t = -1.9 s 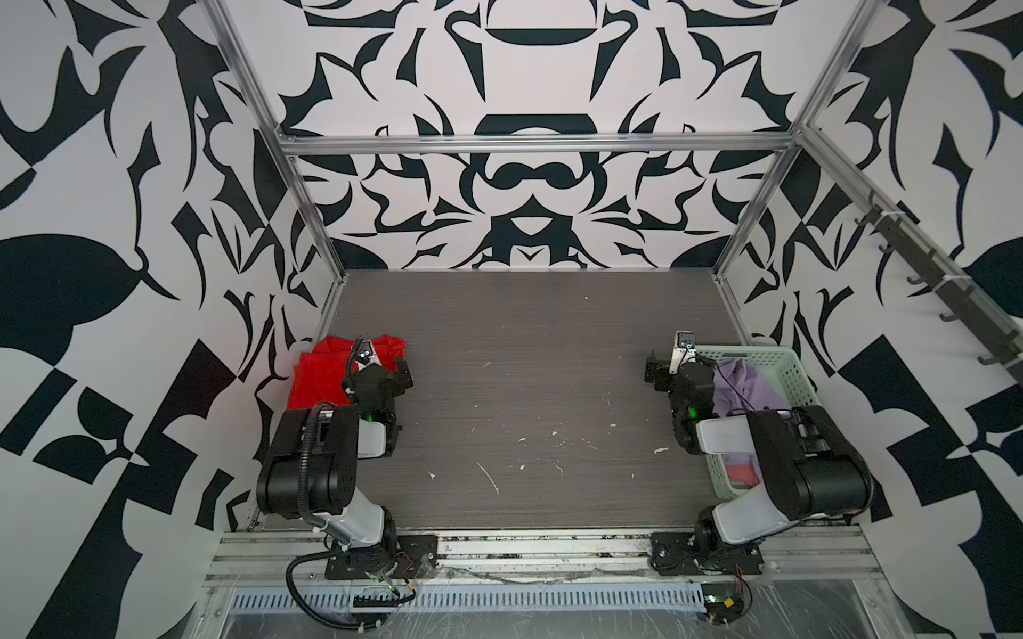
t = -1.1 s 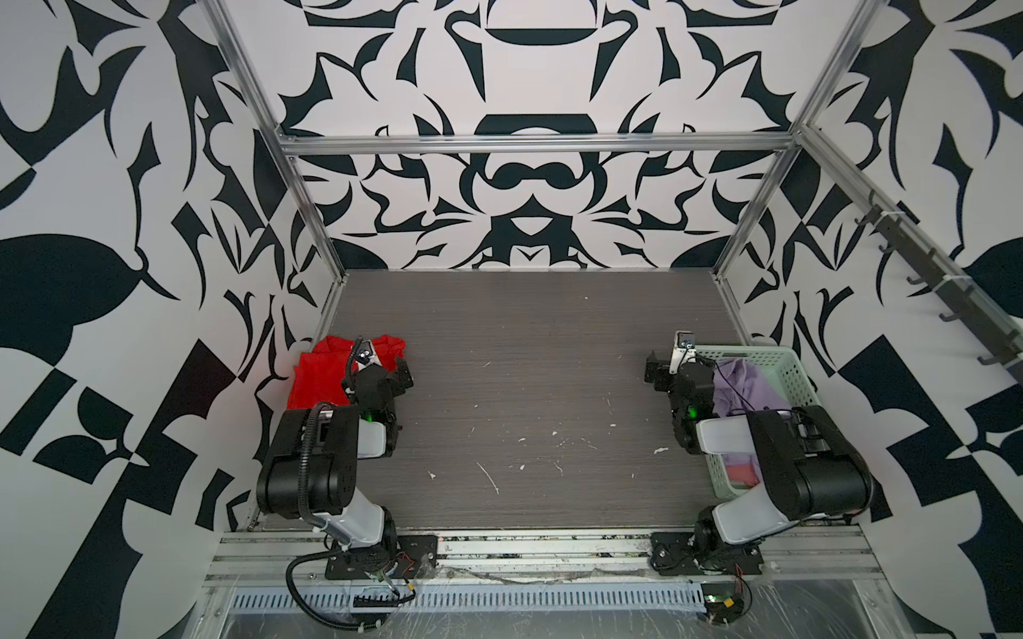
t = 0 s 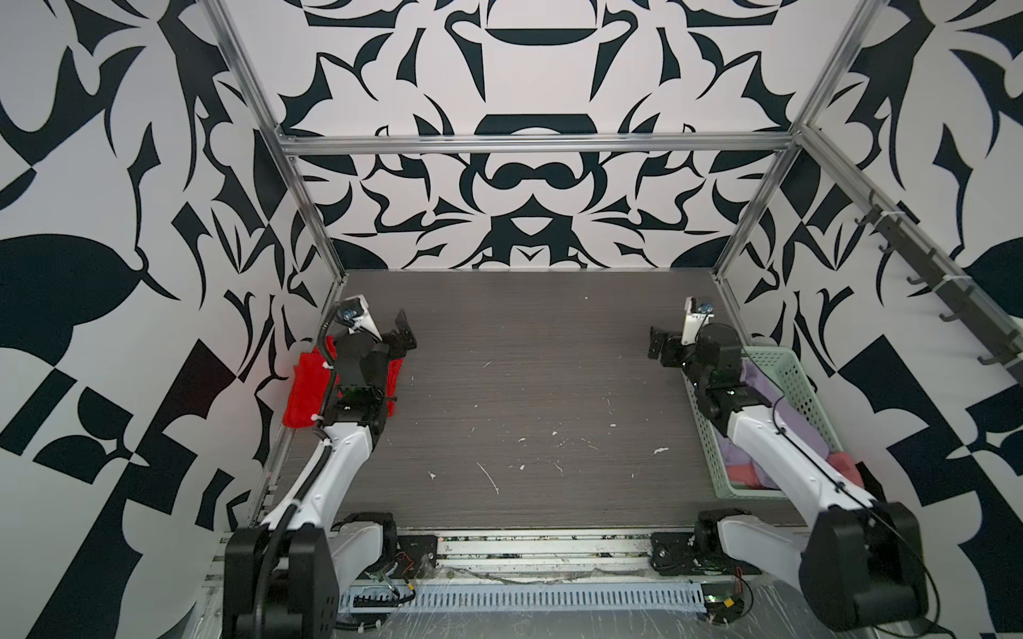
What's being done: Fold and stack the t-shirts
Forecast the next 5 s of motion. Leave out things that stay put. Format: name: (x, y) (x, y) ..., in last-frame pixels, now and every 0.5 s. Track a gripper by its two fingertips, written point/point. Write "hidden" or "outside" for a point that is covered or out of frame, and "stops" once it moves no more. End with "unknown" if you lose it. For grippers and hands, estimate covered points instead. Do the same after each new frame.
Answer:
purple t-shirt: (764, 419) (764, 419) (764, 419) (764, 419) (764, 419) (764, 419) (760, 386) (727, 217) (634, 302) (606, 382) (603, 396)
robot's left gripper: (360, 323)/(403, 312) (452, 328)/(480, 306) (481, 317)/(508, 298) (500, 301)/(537, 294) (533, 304)/(570, 304) (532, 304)/(569, 304) (528, 309)/(566, 309) (506, 300)/(543, 294) (435, 281)/(475, 267) (454, 323)/(494, 312) (499, 393)/(540, 399)
robot's right gripper: (652, 329)/(694, 331) (596, 344)/(624, 357) (590, 334)/(622, 351) (755, 358)/(789, 387) (748, 378)/(782, 401) (750, 396)/(750, 396) (805, 310)/(806, 310) (811, 90)/(812, 90) (717, 160)/(717, 161) (652, 318)/(666, 332) (656, 368)/(678, 387)

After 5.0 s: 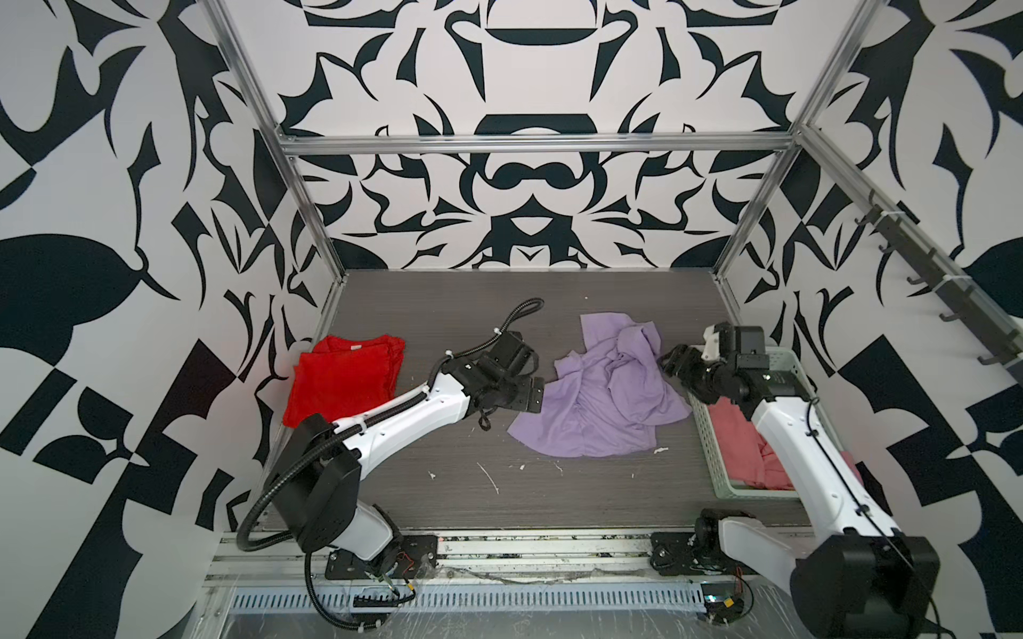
purple t-shirt: (603, 396) (603, 396) (603, 395) (602, 364) (596, 283) (556, 255) (505, 238) (519, 309) (546, 383) (560, 419) (558, 422)
robot's left gripper: (499, 390)/(539, 395) (495, 428)/(532, 435) (515, 431)/(529, 433) (542, 389)/(542, 389) (500, 184)/(500, 184) (485, 130)/(486, 130) (412, 55)/(413, 55) (404, 38)/(405, 39) (551, 253)/(551, 253) (583, 303)/(590, 302) (513, 300)/(537, 292)
robot's right gripper: (658, 361)/(680, 379) (637, 431)/(662, 451) (640, 436)/(648, 444) (648, 375)/(649, 376) (677, 164)/(677, 164) (662, 142)/(663, 142) (596, 129)/(596, 129) (627, 191)/(627, 191) (661, 340)/(661, 340) (683, 369)/(693, 380) (651, 304)/(666, 315)

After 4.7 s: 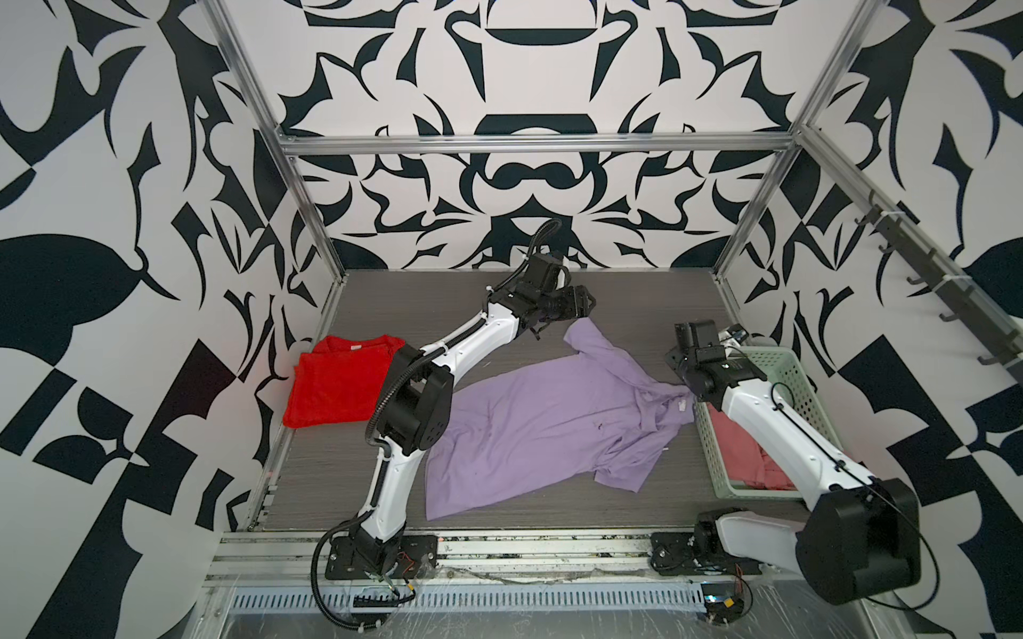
purple t-shirt: (558, 422) (558, 422) (558, 422) (558, 422) (558, 422) (558, 422) (558, 422) (558, 422) (549, 395) (527, 329) (411, 339)
robot's left gripper: (570, 306)/(594, 301) (452, 325)/(479, 313) (417, 426)/(443, 410) (415, 420)/(432, 406) (427, 409)/(430, 407) (428, 404)/(429, 404) (428, 405)/(429, 404) (427, 406)/(427, 406) (426, 362)/(426, 362) (369, 258)/(370, 258) (284, 179)/(285, 179)
robot's right gripper: (681, 354)/(694, 369) (593, 305)/(611, 311) (552, 333)/(570, 336) (550, 338)/(568, 340) (558, 339)/(575, 341) (556, 332)/(574, 334) (555, 340)/(573, 340) (567, 341)/(567, 341) (586, 306)/(586, 306) (721, 184)/(722, 185) (1009, 48)/(1011, 48)

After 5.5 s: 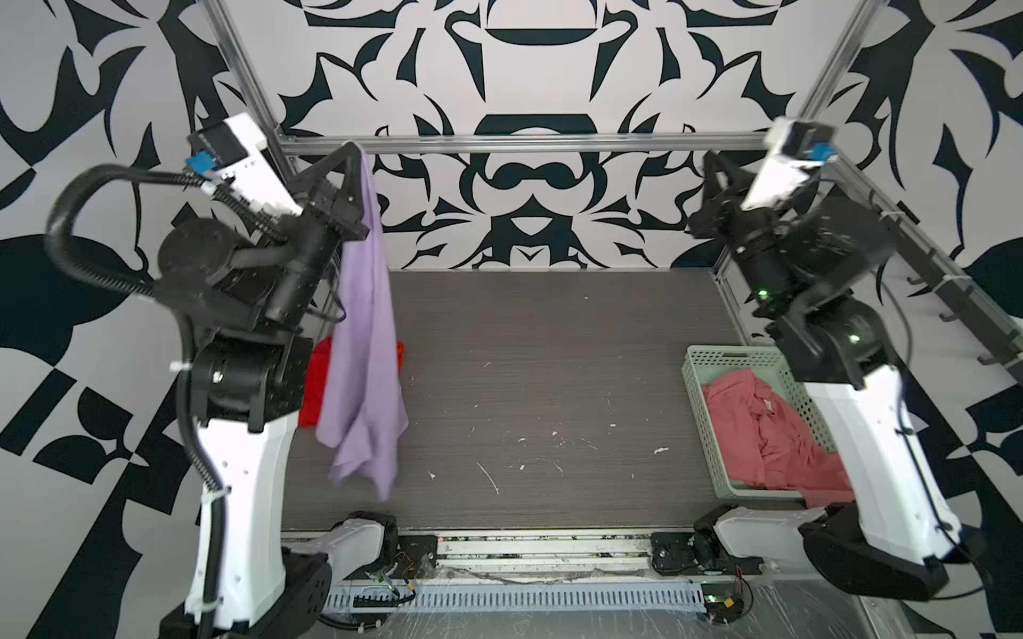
purple t-shirt: (361, 348) (489, 295) (513, 343) (499, 366) (499, 366) (503, 363) (525, 349) (531, 365) (525, 391) stops
robot's left gripper: (361, 148)/(362, 148) (452, 73)/(452, 73) (422, 247)/(423, 247) (396, 357)/(397, 357) (392, 364)/(392, 364) (391, 362)/(391, 362) (373, 346)/(373, 345) (389, 318)/(390, 318) (417, 342)/(417, 342) stops
robot's right gripper: (706, 159)/(707, 159) (695, 209)/(696, 210) (635, 257)/(652, 260) (572, 300)/(594, 304) (548, 294)/(571, 300) (548, 321)/(549, 321) (609, 245)/(610, 245) (655, 269)/(655, 269) (605, 350)/(619, 357) (630, 348)/(646, 357) (632, 364)/(645, 375)

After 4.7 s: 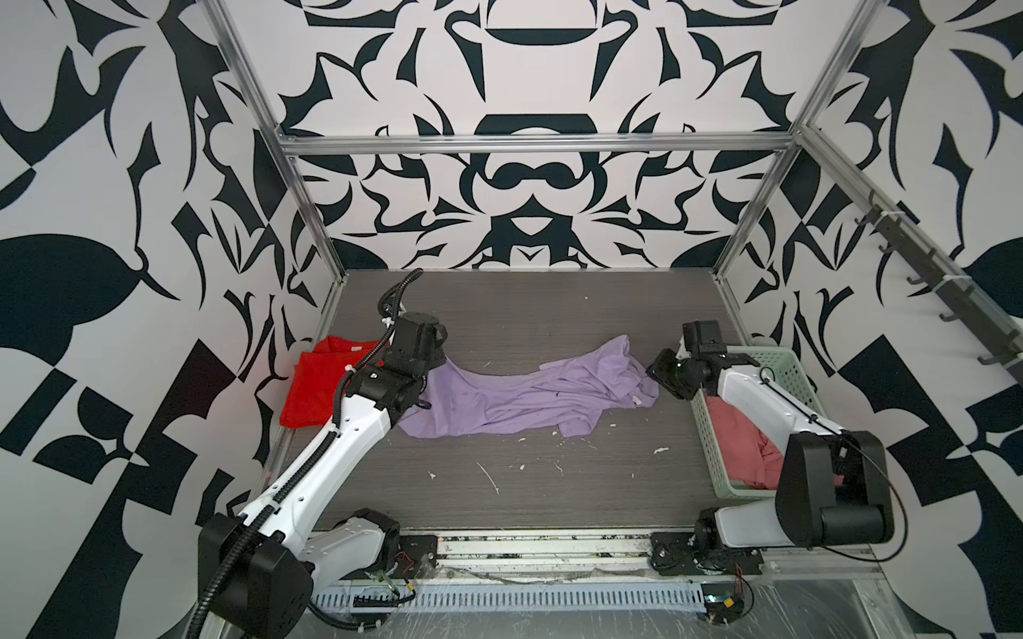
robot's right gripper: (645, 370)/(659, 381) (630, 367)/(642, 376) (628, 368)/(640, 378) (624, 374)/(634, 382) (632, 361)/(632, 362) (629, 360)/(630, 360) (608, 372)/(618, 380) (597, 371)/(607, 380) (598, 374)/(599, 374) (603, 370)/(613, 379) (602, 382)/(614, 393)

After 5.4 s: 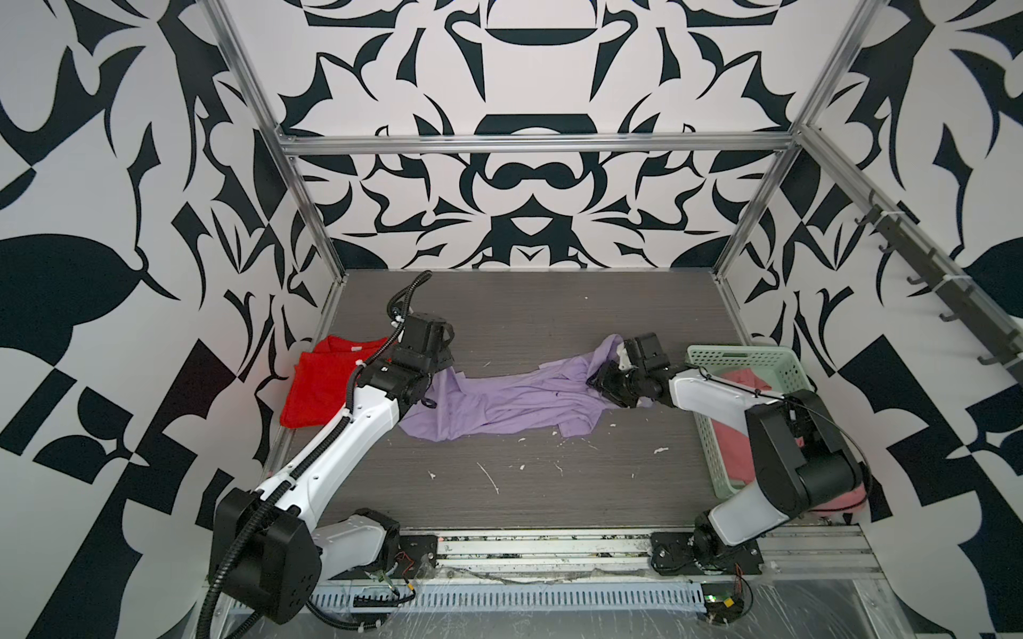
purple t-shirt: (529, 395) (529, 395) (529, 395) (529, 395) (529, 395) (529, 395) (529, 395) (544, 353) (575, 303) (583, 331) (559, 395)
robot's left gripper: (429, 348)/(429, 347) (428, 347)/(429, 347) (428, 347)/(429, 347) (426, 348)/(426, 348) (425, 348)/(425, 348) (424, 348)/(425, 348) (424, 348)/(425, 348) (410, 329)/(410, 329) (331, 219)/(332, 218) (275, 198)/(276, 198) (409, 260)/(409, 260)
robot's right gripper: (586, 383)/(600, 392) (587, 378)/(603, 386) (585, 375)/(607, 381) (592, 378)/(611, 383) (595, 380)/(606, 385) (597, 380)/(598, 381) (602, 382)/(604, 382) (630, 306)/(631, 306) (800, 153)/(801, 153) (923, 104)/(924, 104) (647, 202)/(648, 202)

